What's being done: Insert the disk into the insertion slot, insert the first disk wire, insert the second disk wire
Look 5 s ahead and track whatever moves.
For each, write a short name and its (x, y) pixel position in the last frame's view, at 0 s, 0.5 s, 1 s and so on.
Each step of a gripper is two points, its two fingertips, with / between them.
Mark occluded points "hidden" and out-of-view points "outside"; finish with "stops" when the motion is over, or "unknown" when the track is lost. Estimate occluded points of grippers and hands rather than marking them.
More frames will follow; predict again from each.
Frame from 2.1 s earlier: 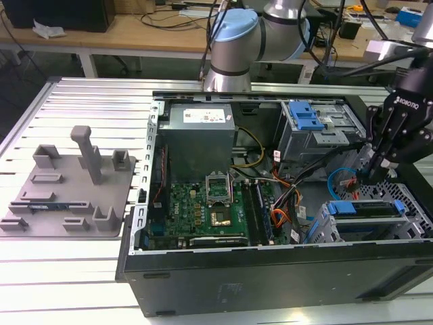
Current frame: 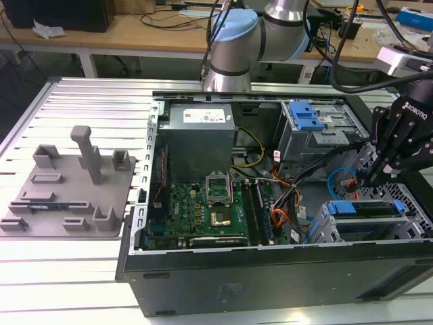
multicolored power cable with black connector: (354, 185) (356, 186) (358, 186) (362, 188) (364, 189) stops
gripper: (375, 179)/(378, 182) (378, 181)/(380, 184) (380, 182)/(383, 185) (385, 183)/(387, 186) (387, 187)/(390, 191) (387, 187)/(389, 191) (389, 188)/(392, 192) (389, 189)/(391, 192) stops

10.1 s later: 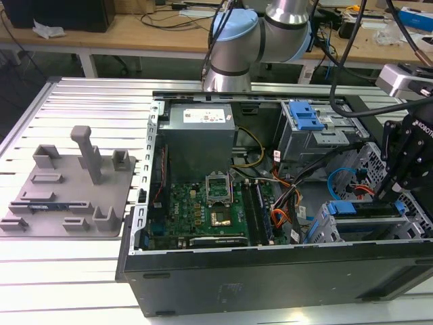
gripper: (385, 196)/(387, 199) (384, 196)/(387, 200) (384, 197)/(387, 200) (384, 197)/(386, 201) (384, 198)/(387, 201) (385, 199)/(387, 202) (381, 200)/(384, 204) (376, 192)/(389, 208) (383, 182)/(397, 198) (389, 176)/(404, 192) (389, 176)/(404, 192)

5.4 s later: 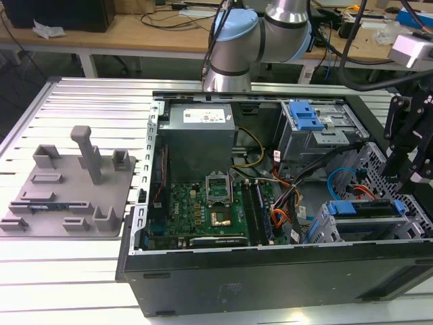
gripper: (389, 176)/(404, 192) (389, 175)/(404, 191) (382, 161)/(396, 174) (367, 162)/(380, 175) (364, 163)/(378, 177) (360, 165)/(375, 178) (355, 167)/(370, 180) stops

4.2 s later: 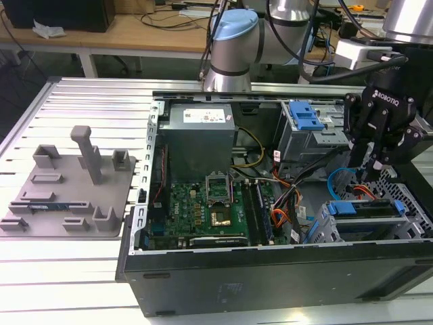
gripper: (354, 167)/(369, 180) (356, 167)/(371, 180) (355, 168)/(370, 181) (356, 171)/(367, 180) (358, 173)/(364, 179) (358, 173)/(364, 178) (359, 174)/(362, 177) (360, 175)/(362, 178) (362, 180)/(365, 182) stops

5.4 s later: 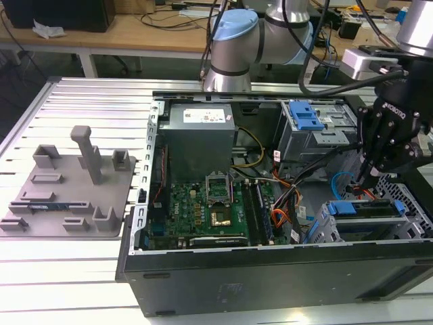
gripper: (364, 182)/(366, 185) (374, 187)/(377, 190) (371, 185)/(373, 188) (369, 185)/(371, 189) (369, 186)/(371, 190) (370, 191)/(372, 194) (371, 193)/(373, 196) stops

